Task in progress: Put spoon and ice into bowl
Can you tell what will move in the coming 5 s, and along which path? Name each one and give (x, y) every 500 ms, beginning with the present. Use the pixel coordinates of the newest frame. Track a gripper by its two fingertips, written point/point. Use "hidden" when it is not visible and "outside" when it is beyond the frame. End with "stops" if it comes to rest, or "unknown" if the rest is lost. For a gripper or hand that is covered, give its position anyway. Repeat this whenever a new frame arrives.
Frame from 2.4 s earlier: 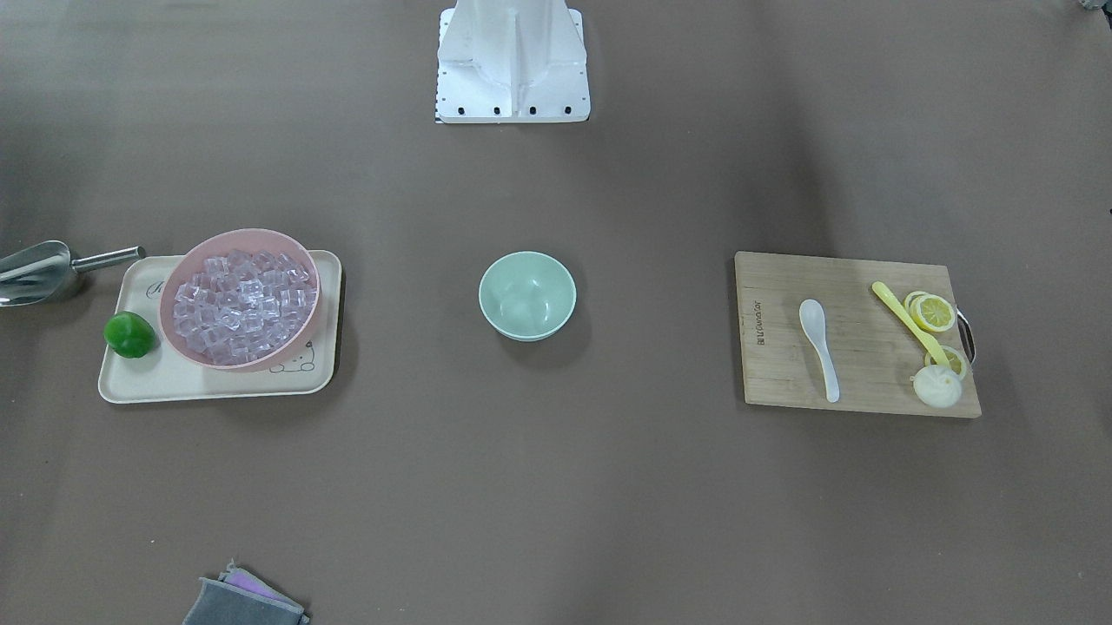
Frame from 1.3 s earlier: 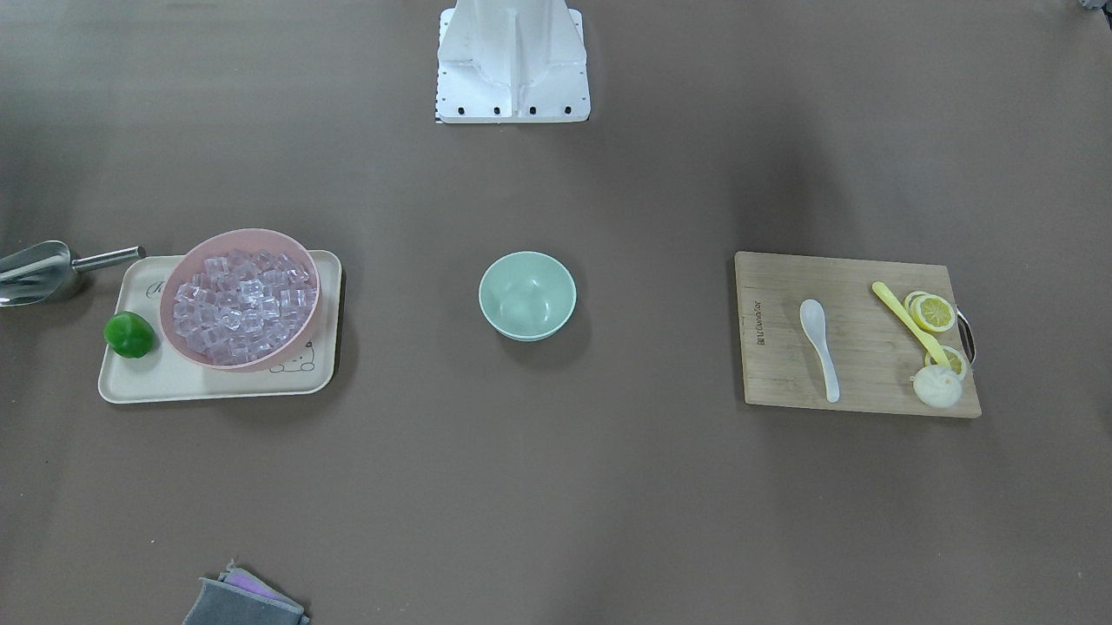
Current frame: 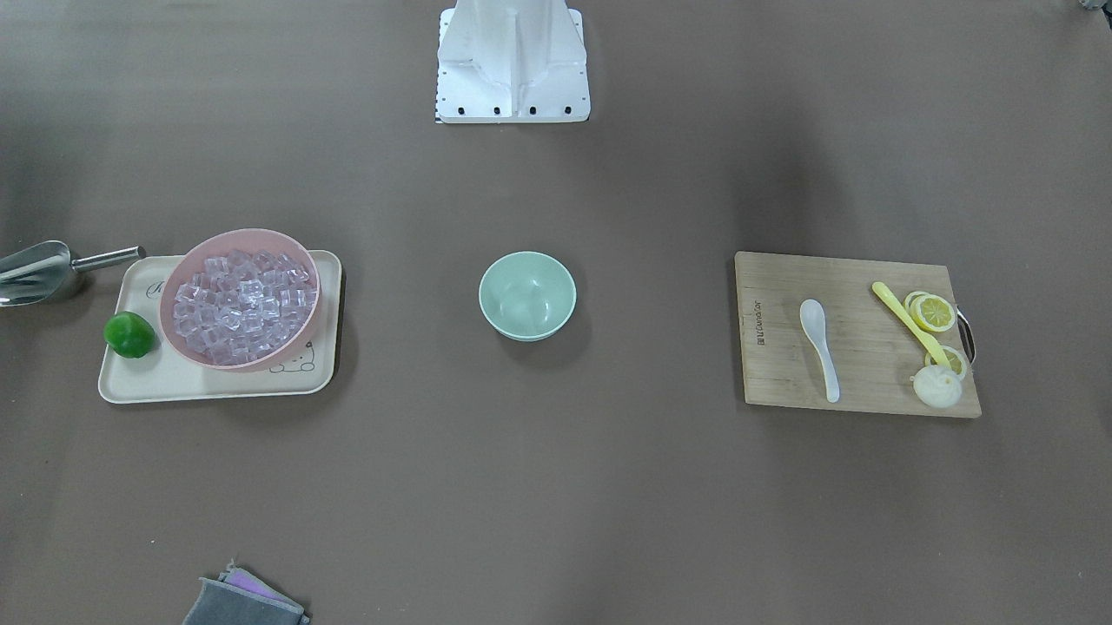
white spoon: (818, 345) (818, 345) (818, 345) (818, 345) (818, 345) (818, 345) (787, 345) (709, 331) (590, 302) (557, 302) (544, 308)
robot's left gripper: outside outside/(1062, 224) (991, 288)/(939, 285) (892, 337)/(841, 338) (851, 354)/(803, 355) (838, 360)/(803, 362) (808, 360)/(797, 360) (707, 351)/(696, 351) (592, 318)/(581, 318) (539, 308)/(528, 308) (531, 309)/(509, 310)
robot's right gripper: outside outside (19, 248)/outside (117, 252)/(45, 274) (199, 264)/(128, 283) (230, 264)/(161, 281) (241, 270)/(171, 287) (268, 277)/(201, 292) (272, 282)/(213, 295) (271, 286)/(224, 296) (272, 286)/(237, 293)

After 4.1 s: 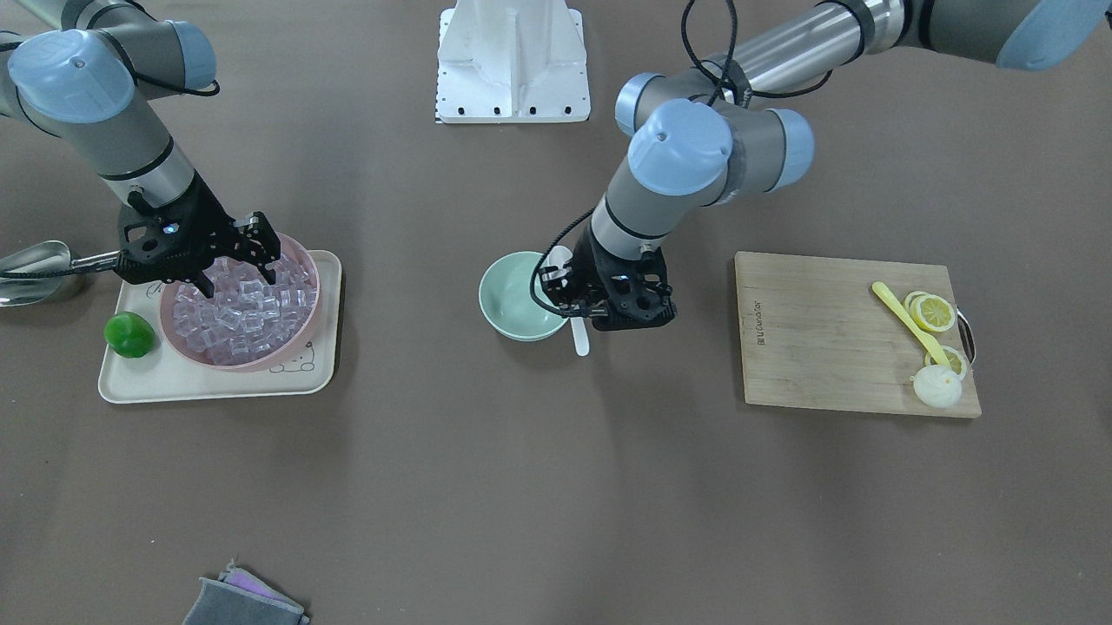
white spoon: (568, 297) (555, 303) (541, 309) (528, 315) stops
clear ice cube: (269, 281) (269, 281) (269, 281) (269, 281) (360, 283) (461, 285) (526, 286) stops
robot's left gripper: (575, 313)/(564, 313) (535, 307)/(524, 308) (537, 310)/(504, 311) (611, 322)/(548, 323) (821, 317)/(761, 308) (962, 311)/(902, 297) (986, 310)/(925, 296) (1062, 309)/(996, 294) outside/(1110, 262) outside outside
robot's right gripper: (271, 284)/(213, 296) (273, 285)/(226, 295) (270, 286)/(240, 293) (278, 284)/(260, 289) (380, 269)/(361, 273) (510, 265)/(492, 267) (522, 273)/(479, 279) (319, 291)/(250, 305) (23, 294)/outside outside outside

